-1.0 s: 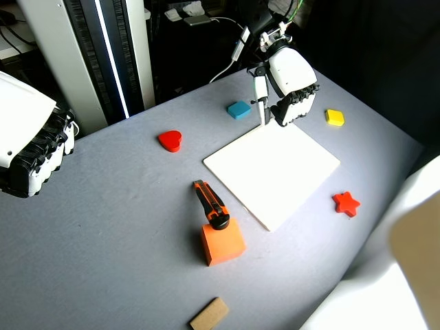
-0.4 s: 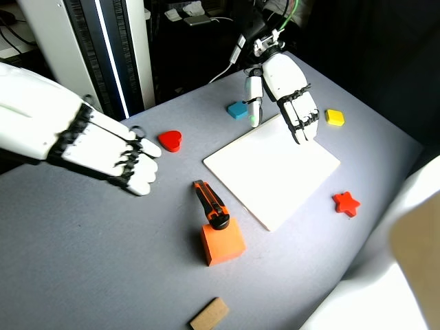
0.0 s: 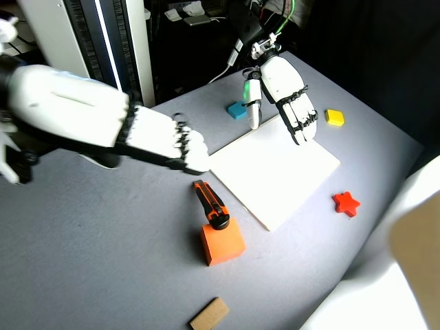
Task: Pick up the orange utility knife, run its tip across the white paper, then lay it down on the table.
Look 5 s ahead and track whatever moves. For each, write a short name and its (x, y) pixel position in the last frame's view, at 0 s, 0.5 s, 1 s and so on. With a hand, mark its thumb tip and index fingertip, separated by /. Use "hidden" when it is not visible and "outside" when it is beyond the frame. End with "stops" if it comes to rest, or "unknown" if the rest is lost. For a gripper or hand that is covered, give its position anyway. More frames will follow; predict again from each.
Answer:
orange and black utility knife: (212, 205) (212, 205) (212, 205) (212, 205) (212, 205) hidden hidden hidden (217, 184) (240, 172) (269, 167)
orange cube: (223, 242) (223, 242) (223, 242) (223, 242) (223, 242) (217, 243) (210, 245) (203, 246) (199, 246) stops
left robot hand: (113, 165)/(202, 141) (148, 188)/(220, 158) (171, 199)/(237, 179) (183, 208)/(247, 190) (195, 211)/(255, 191) (200, 214)/(247, 194) (204, 218)/(235, 198) (208, 222)/(223, 201) (223, 210)/(239, 187) (258, 191)/(269, 175) (296, 178)/(303, 173)
right robot hand: (254, 129)/(300, 144) (250, 131)/(300, 147) (246, 131)/(297, 148) (247, 131)/(300, 148) (251, 132)/(305, 147) (251, 132)/(304, 147) (250, 132)/(302, 147) (248, 131)/(300, 147) (257, 135)/(310, 149) (283, 144)/(337, 153) (294, 144)/(347, 154)

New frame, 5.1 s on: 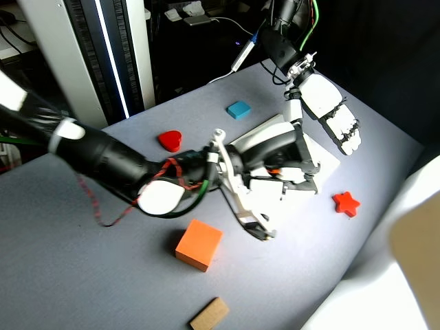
orange and black utility knife: (274, 167) (289, 173) (272, 176) (260, 178) (263, 169) (264, 159) (240, 163) hidden hidden hidden (214, 205)
orange cube: (199, 245) (199, 245) (199, 245) (199, 245) (199, 245) (199, 245) (199, 245) (199, 245) (200, 245) (207, 244) (214, 243)
left robot hand: (304, 176)/(309, 173) (318, 181)/(324, 179) (298, 183)/(304, 181) (285, 184)/(291, 182) (288, 177)/(296, 175) (286, 172)/(296, 166) (226, 188)/(243, 169) (185, 200)/(201, 178) (165, 213)/(186, 194) (162, 194)/(204, 184) (158, 175)/(222, 173)
right robot hand: (296, 143)/(347, 154) (297, 144)/(349, 154) (297, 145)/(349, 154) (297, 145)/(349, 154) (292, 145)/(343, 158) (278, 144)/(328, 166) (251, 142)/(300, 169) (245, 144)/(296, 167) stops

